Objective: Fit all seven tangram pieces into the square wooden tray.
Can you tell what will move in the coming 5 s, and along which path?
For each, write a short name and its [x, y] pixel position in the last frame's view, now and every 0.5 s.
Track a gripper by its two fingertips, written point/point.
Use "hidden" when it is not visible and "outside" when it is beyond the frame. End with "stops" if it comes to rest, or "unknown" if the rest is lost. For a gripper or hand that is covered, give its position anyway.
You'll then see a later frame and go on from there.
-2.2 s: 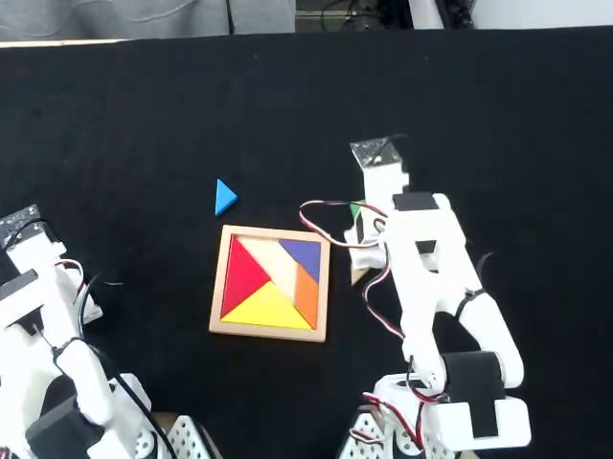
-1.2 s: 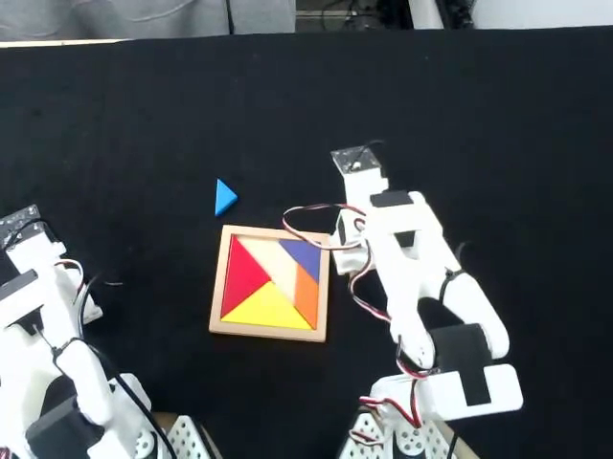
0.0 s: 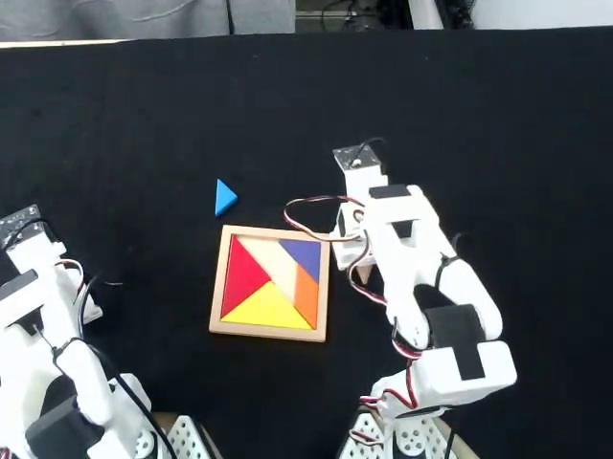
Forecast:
small brown triangle: [365, 267] [365, 267] hidden [290, 282] hidden hidden [295, 286] [295, 286] hidden [293, 284] [293, 284]
right gripper: [353, 265]/[375, 260] [355, 265]/[376, 261] [318, 258]/[339, 251] [286, 276]/[307, 269] [290, 277]/[311, 274] [291, 280]/[313, 278] [288, 283]/[310, 281] [288, 283]/[310, 281] [274, 293]/[297, 286] [284, 284]/[305, 274] [287, 288]/[306, 274]

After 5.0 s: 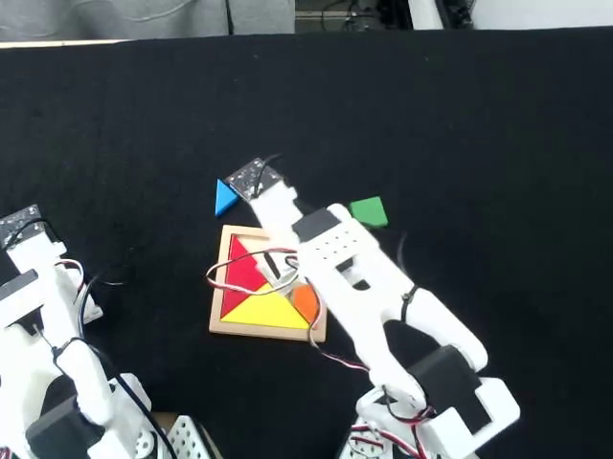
right gripper: [287, 288]/[306, 274] [287, 290]/[305, 276] [286, 291]/[305, 277] [278, 292]/[297, 277] [268, 273]/[287, 259] [263, 271]/[281, 257] [260, 274]/[277, 260] [257, 276]/[274, 261] [256, 272]/[274, 258] [253, 267]/[270, 253] [258, 265]/[274, 251]

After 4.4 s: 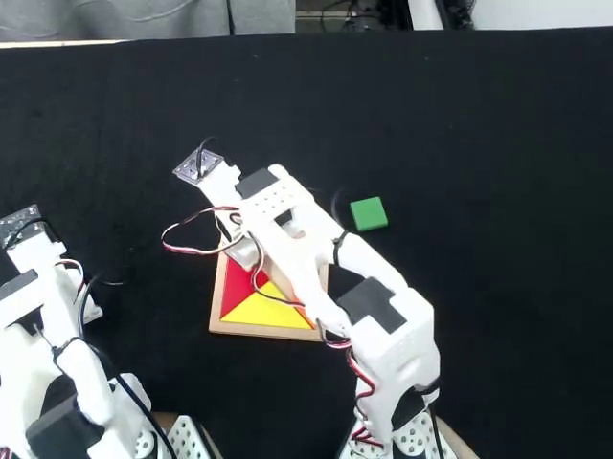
right gripper: [252, 268]/[269, 253] [257, 265]/[273, 251] [262, 263]/[277, 249] [270, 251]/[284, 237] [267, 262]/[281, 249] [263, 274]/[275, 260] [270, 271]/[276, 255] [277, 260]/[283, 245] [280, 269]/[288, 255] [280, 288]/[291, 275] [277, 291]/[288, 278]

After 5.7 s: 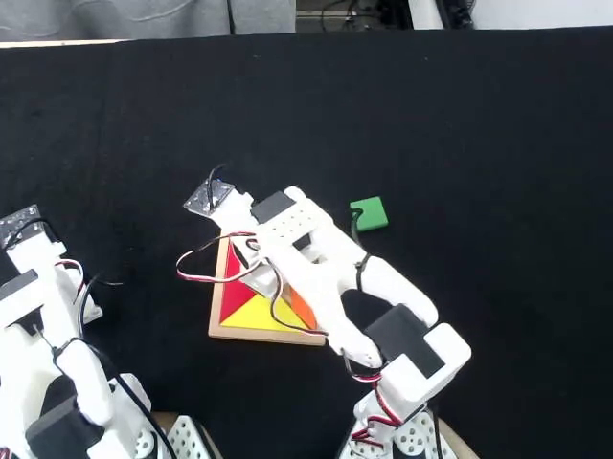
small brown triangle: [284, 286] [284, 286] [284, 286] [284, 285] hidden hidden hidden hidden hidden [248, 368] [243, 378]
square wooden tangram tray: [269, 287] [269, 287] [269, 287] [269, 287] [269, 287] [269, 287] [269, 287] [269, 287] [268, 290] [268, 299] [268, 301]
right gripper: [273, 296]/[284, 283] [274, 293]/[285, 280] [274, 291]/[286, 278] [276, 290]/[287, 277] [275, 290]/[287, 278] [276, 291]/[288, 279] [278, 293]/[289, 280] [280, 296]/[290, 283] [281, 296]/[291, 283] [288, 290]/[294, 275] [302, 291]/[305, 277]

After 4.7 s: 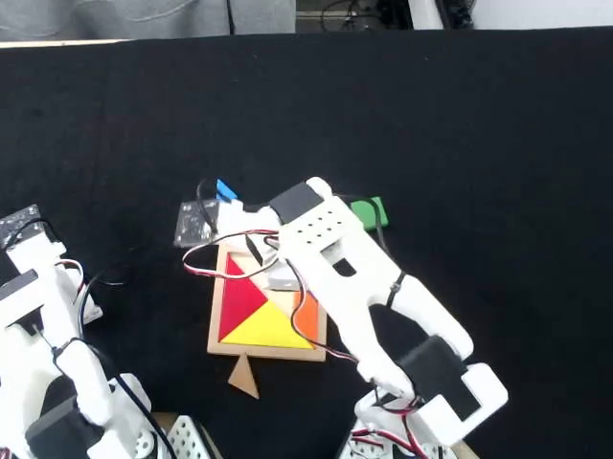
left gripper: [88, 322]/[79, 326] [89, 321]/[79, 325] [169, 291]/[133, 309] [198, 344]/[181, 342] [228, 398]/[228, 375] [247, 394]/[232, 371] [266, 390]/[236, 367] [275, 393]/[239, 367] [268, 408]/[239, 371] [262, 417]/[239, 371] [256, 419]/[240, 370]
right gripper: [291, 286]/[295, 272] [309, 295]/[312, 280] [369, 290]/[381, 282] [421, 270]/[434, 268] [474, 251]/[487, 254] [465, 247]/[478, 250] [456, 243]/[469, 246] [450, 241]/[464, 243] stops

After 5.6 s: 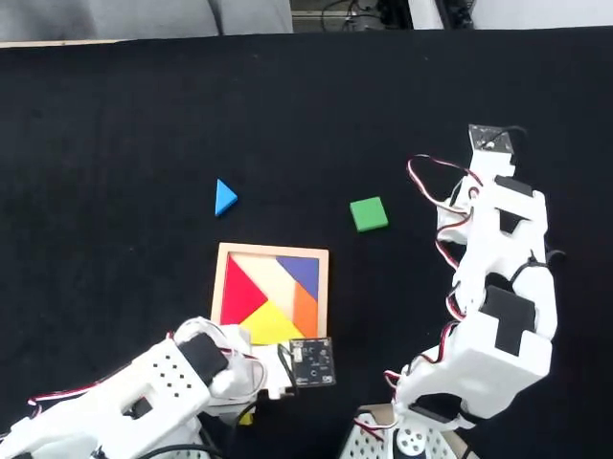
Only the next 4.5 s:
left gripper: [249, 422]/[240, 368] [263, 407]/[251, 366] [276, 393]/[262, 363] [285, 371]/[269, 349] [287, 339]/[273, 317] [289, 306]/[276, 285] [298, 317]/[265, 288] [217, 256]/[172, 269] [197, 272]/[154, 286] [181, 286]/[139, 300]
right gripper: [450, 241]/[464, 243] [450, 242]/[464, 243] [450, 242]/[464, 244] [450, 243]/[464, 244] [450, 243]/[464, 244] [450, 243]/[464, 244] [450, 243]/[464, 244] [395, 227]/[422, 223] [370, 219]/[401, 214] [350, 213]/[382, 207]

